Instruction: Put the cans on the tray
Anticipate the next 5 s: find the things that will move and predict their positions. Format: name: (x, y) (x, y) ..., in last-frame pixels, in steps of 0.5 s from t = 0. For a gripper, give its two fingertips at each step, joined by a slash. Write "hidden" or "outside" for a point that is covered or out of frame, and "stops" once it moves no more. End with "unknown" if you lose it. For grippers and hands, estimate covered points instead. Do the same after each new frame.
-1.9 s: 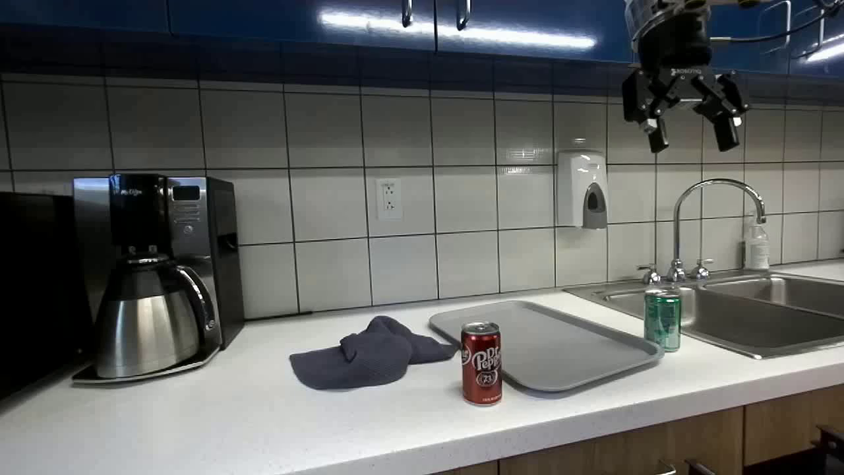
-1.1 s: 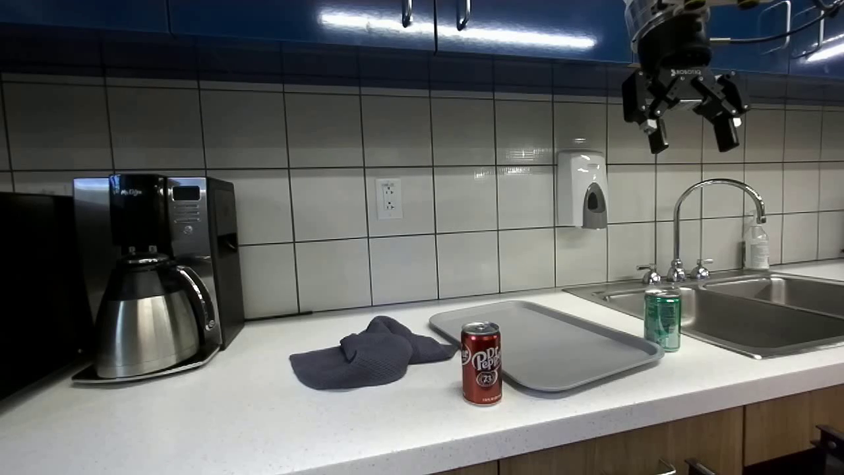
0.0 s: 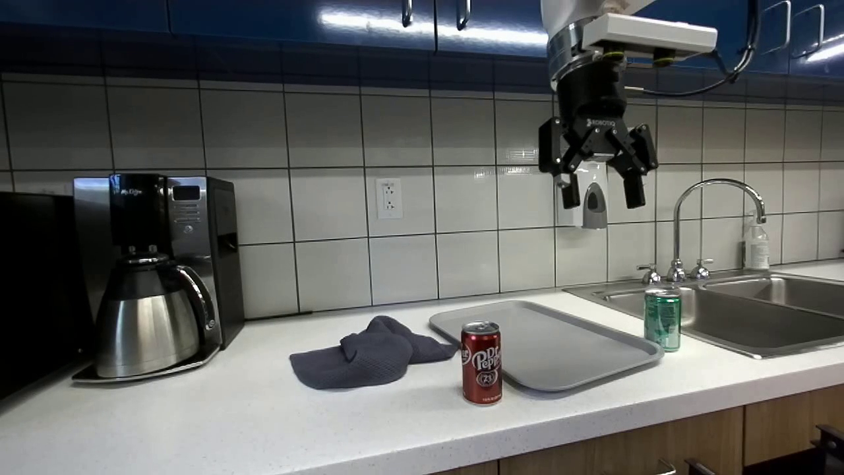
gripper: (633, 206)/(578, 206) (574, 241)/(517, 241) (532, 270)/(475, 272) (511, 295)/(456, 303) (507, 311)/(453, 323) (509, 309)/(456, 320) (511, 314)/(460, 325) (508, 319)/(457, 330) (507, 330)/(456, 341) (508, 342)/(456, 354) (509, 344)/(457, 357)

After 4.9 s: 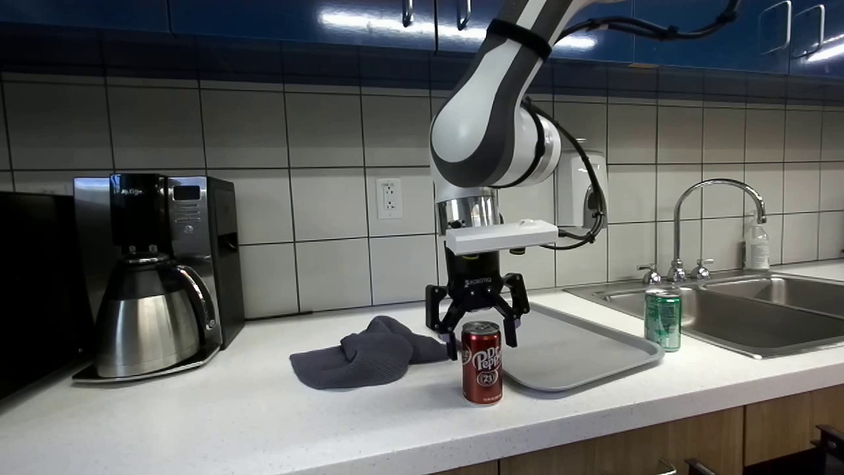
red Dr Pepper can: (481, 363) (481, 363) (482, 363) (475, 348) (481, 327) (505, 310) (529, 292) (548, 297) (556, 309) (561, 320) (561, 323)
gripper: (508, 344)/(456, 357) (511, 345)/(459, 357) (501, 352)/(467, 361) (497, 347)/(462, 354) (486, 308)/(452, 312) (516, 284)/(485, 288) (545, 279)/(517, 284) (564, 292)/(537, 297) (571, 303)/(544, 308) (574, 312)/(547, 318) (580, 308)/(542, 316)

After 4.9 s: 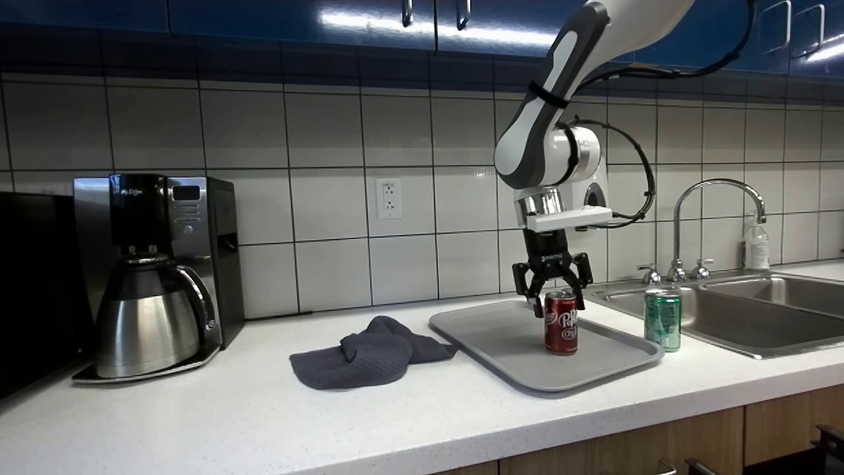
gripper: (579, 310)/(543, 317) (577, 287)/(538, 294) (588, 252)/(551, 257) (639, 238)/(602, 244) (674, 245)/(634, 252) (685, 261)/(645, 268) (688, 270)/(649, 278) (687, 289)/(648, 297) (686, 303)/(648, 312) stops

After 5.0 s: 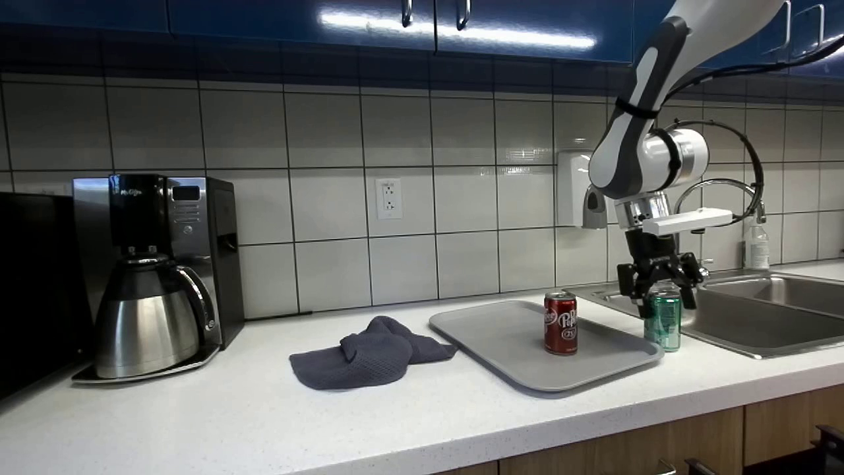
green soda can: (662, 321) (664, 321) (662, 317) (633, 290) (602, 271) (581, 287) (576, 299) (573, 303) stops
gripper: (689, 309)/(650, 318) (688, 313)/(654, 321) (683, 315)/(657, 322) (652, 285)/(626, 289) (619, 270)/(595, 274) (596, 283)/(573, 287) (592, 300)/(569, 304) (589, 301)/(566, 305) (590, 303)/(568, 307) (597, 296)/(565, 304) (593, 270)/(561, 276)

